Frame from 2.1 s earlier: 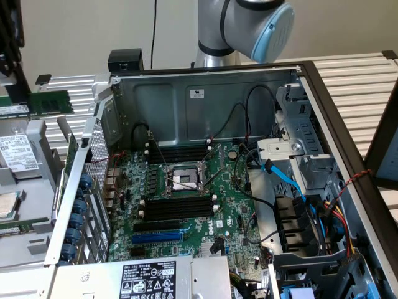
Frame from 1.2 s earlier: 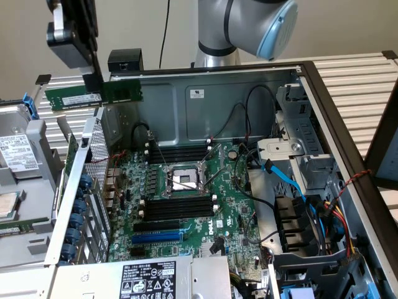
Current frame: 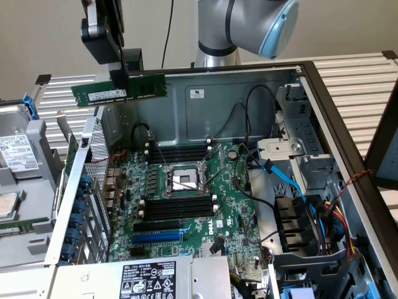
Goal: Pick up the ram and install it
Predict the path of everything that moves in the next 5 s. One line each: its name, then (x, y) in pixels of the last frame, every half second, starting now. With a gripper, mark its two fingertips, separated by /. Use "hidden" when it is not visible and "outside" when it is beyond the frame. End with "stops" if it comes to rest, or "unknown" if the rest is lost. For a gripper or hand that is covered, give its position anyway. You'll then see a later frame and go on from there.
green RAM stick: (119, 90) (124, 89) (128, 88) (132, 88) (136, 88) (140, 88) (145, 87) (149, 87) (153, 86) (157, 85) (159, 85)
black robot gripper: (121, 88)/(122, 85) (125, 87)/(127, 84) (130, 86)/(131, 83) (134, 86)/(135, 83) (138, 86)/(139, 83) (142, 86)/(143, 83) (147, 85)/(147, 82) (151, 85)/(151, 82) (155, 84)/(156, 81) (160, 84)/(160, 80) (162, 83)/(163, 80)

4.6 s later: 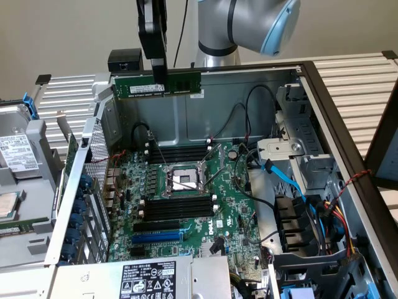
green RAM stick: (158, 85) (160, 84) (162, 83) (162, 85) (163, 86) (164, 89) (166, 96) (167, 103) (169, 110) (170, 116) (171, 120)
black robot gripper: (160, 83)/(161, 80) (162, 83)/(163, 79) (164, 82)/(165, 78) (165, 83)/(165, 80) (165, 85)/(166, 82) (166, 87)/(166, 84) (167, 94)/(168, 91) (169, 101)/(169, 98) (171, 107)/(171, 104) (172, 114)/(172, 110) (173, 118)/(173, 115)

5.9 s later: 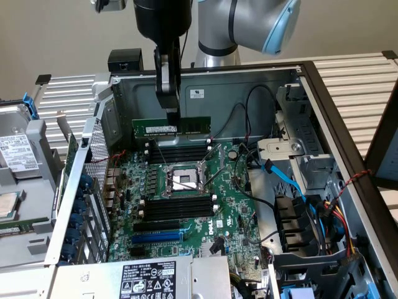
green RAM stick: (172, 127) (173, 133) (175, 139) (175, 145) (176, 151) (176, 158) (176, 165) (176, 170) (175, 176) (175, 182) (175, 188)
black robot gripper: (174, 125)/(174, 122) (175, 131)/(175, 128) (176, 137)/(176, 134) (177, 143)/(177, 140) (177, 150)/(177, 147) (177, 157)/(177, 154) (177, 164)/(177, 160) (177, 170)/(177, 166) (177, 175)/(177, 172) (177, 181)/(177, 178) (177, 187)/(177, 184)

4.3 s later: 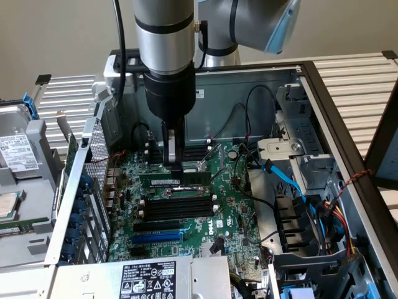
green RAM stick: (175, 180) (175, 185) (175, 189) (176, 192) (176, 192) (177, 193) (178, 195) (179, 197) stops
black robot gripper: (177, 179)/(177, 176) (177, 185)/(177, 181) (177, 189)/(177, 186) (177, 191)/(177, 188) (178, 191)/(178, 188) (178, 193)/(178, 189) (179, 195)/(179, 192) (179, 197)/(179, 193) stops

